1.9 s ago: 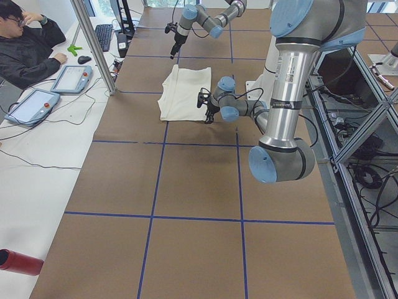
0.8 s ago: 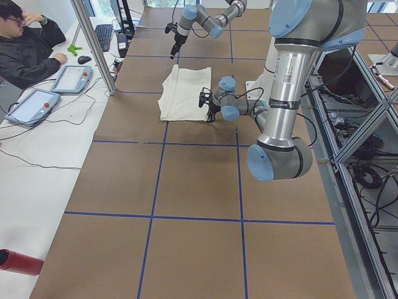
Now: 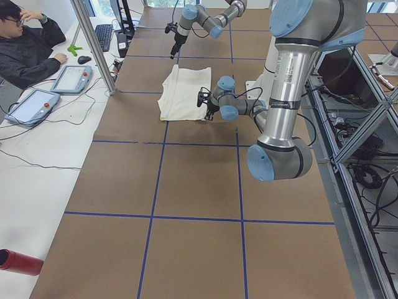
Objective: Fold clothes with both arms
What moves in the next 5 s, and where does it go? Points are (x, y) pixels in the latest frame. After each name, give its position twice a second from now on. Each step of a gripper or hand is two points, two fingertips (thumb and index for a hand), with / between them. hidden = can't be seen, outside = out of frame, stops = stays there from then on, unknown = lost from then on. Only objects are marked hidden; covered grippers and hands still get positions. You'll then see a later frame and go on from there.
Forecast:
cream cloth garment: (185, 94) (181, 98) (174, 106) (168, 110) (165, 111) stops
hand on the left: (22, 22)/(19, 16) (18, 14)/(14, 10) (14, 20)/(9, 16) (13, 25)/(8, 21) (14, 28)/(9, 24) (14, 29)/(10, 25) (14, 27)/(10, 23) stops
robot's left gripper: (206, 119)/(206, 118) (189, 124)/(189, 124) (154, 135)/(154, 134) (127, 127)/(127, 127) (122, 126)/(125, 122) (126, 125)/(135, 115) (128, 126)/(136, 115) stops
robot's right gripper: (172, 59)/(177, 53) (172, 59)/(177, 53) (172, 59)/(176, 53) (172, 57)/(177, 52) (174, 60)/(178, 55) (170, 76)/(177, 71) (172, 89)/(178, 84) (175, 93)/(179, 87) (177, 94)/(180, 90) (178, 94)/(180, 92) (180, 93)/(180, 93)

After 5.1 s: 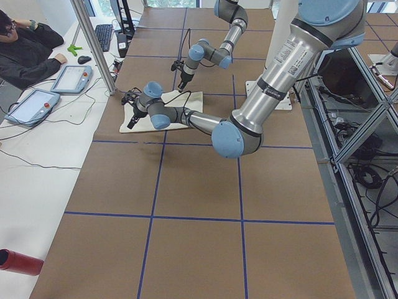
cream cloth garment: (162, 112) (170, 104) (178, 96) (184, 90) stops
robot's left gripper: (130, 128)/(138, 117) (131, 127)/(139, 116) (134, 127)/(142, 116) (140, 125)/(147, 114) (169, 123)/(174, 110) (182, 121)/(186, 106) (184, 122)/(188, 107) stops
robot's right gripper: (180, 92)/(180, 92) (190, 80)/(190, 80) (199, 73)/(199, 73) (202, 73)/(204, 70) (208, 75)/(208, 68) (218, 80)/(215, 72) (221, 81)/(218, 76) (218, 79)/(217, 76) (217, 77)/(217, 77) (217, 73)/(217, 73) (217, 71)/(217, 71)

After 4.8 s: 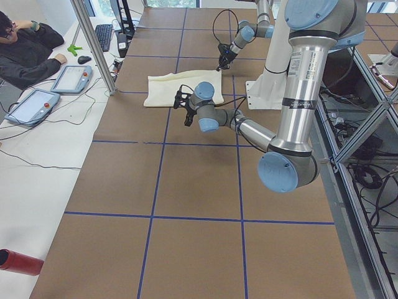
robot's left gripper: (186, 123)/(189, 108) (186, 122)/(190, 108) (196, 115)/(197, 101) (217, 105)/(214, 91) (223, 102)/(217, 91) (221, 103)/(216, 93) (221, 104)/(216, 94) (221, 104)/(217, 94) (222, 104)/(217, 94) (219, 99)/(219, 98) (219, 98)/(219, 97)
robot's right gripper: (217, 71)/(217, 71) (219, 72)/(217, 67) (219, 67)/(217, 62) (213, 62)/(214, 60) (210, 60)/(212, 58) (210, 60)/(212, 58) (210, 60)/(212, 58) (209, 60)/(212, 58) (209, 60)/(212, 58) (209, 61)/(211, 58) (208, 63)/(213, 61)

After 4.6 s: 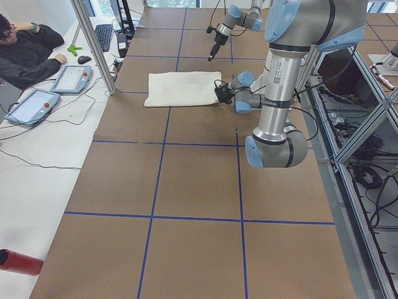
cream cloth garment: (185, 89) (184, 89) (184, 89) (184, 88) (184, 88) (184, 88) (184, 88) (184, 88) (185, 88) (191, 87) (197, 86)
hand on the left: (15, 29)/(11, 26) (15, 30)/(11, 26) (14, 30)/(11, 27) (14, 30)/(11, 27) (14, 30)/(11, 27) (14, 30)/(11, 27) (14, 30)/(10, 27) (14, 30)/(10, 27) (14, 32)/(10, 28) (14, 34)/(11, 29) (27, 46)/(24, 43)
robot's left gripper: (219, 99)/(219, 99) (219, 97)/(219, 97) (219, 96)/(219, 95) (219, 95)/(219, 95) (219, 95)/(219, 94) (219, 94)/(219, 94) (219, 94)/(219, 93) (219, 93)/(219, 93) (219, 92)/(219, 92) (222, 80)/(222, 79) (229, 69)/(229, 69)
robot's right gripper: (209, 61)/(211, 59) (208, 64)/(214, 63) (210, 72)/(215, 71) (214, 75)/(219, 74) (214, 77)/(219, 75) (213, 78)/(219, 76) (211, 80)/(216, 79) (210, 79)/(214, 78) (212, 77)/(213, 77) (214, 69)/(214, 69) (226, 55)/(226, 55)

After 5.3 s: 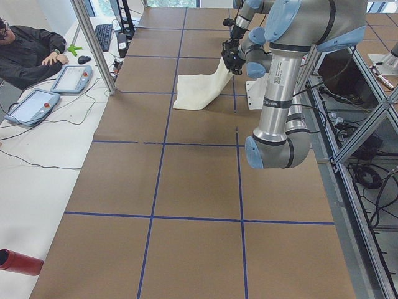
cream cloth garment: (201, 87) (199, 89) (196, 91) (194, 92) stops
hand on the left: (47, 61)/(42, 64) (55, 61)/(54, 64) (63, 61)/(67, 63) (62, 61)/(66, 63) (59, 60)/(63, 63) stops
robot's left gripper: (228, 72)/(228, 71) (214, 80)/(213, 80) (197, 85)/(197, 84) (186, 91)/(186, 91) (185, 95)/(184, 95) (185, 95)/(185, 95) (186, 96)/(186, 91) (188, 96)/(190, 84) stops
robot's right gripper: (225, 58)/(226, 58) (211, 63)/(211, 63) (199, 70)/(199, 70) (190, 77)/(190, 77) (187, 79)/(188, 79) (186, 78)/(187, 78) (184, 79)/(189, 77) (190, 82)/(196, 76) (197, 87)/(198, 79) (193, 87)/(194, 78) (176, 82)/(178, 73)

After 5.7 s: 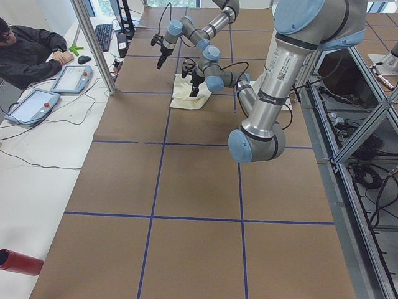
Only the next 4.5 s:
robot's right gripper: (159, 69)/(164, 61) (171, 79)/(177, 72) (179, 86)/(185, 80) (180, 87)/(186, 81) (181, 87)/(185, 84) (179, 82)/(179, 82) (175, 79)/(175, 78) (168, 75)/(172, 70) (165, 71)/(171, 65) (165, 70)/(171, 64)

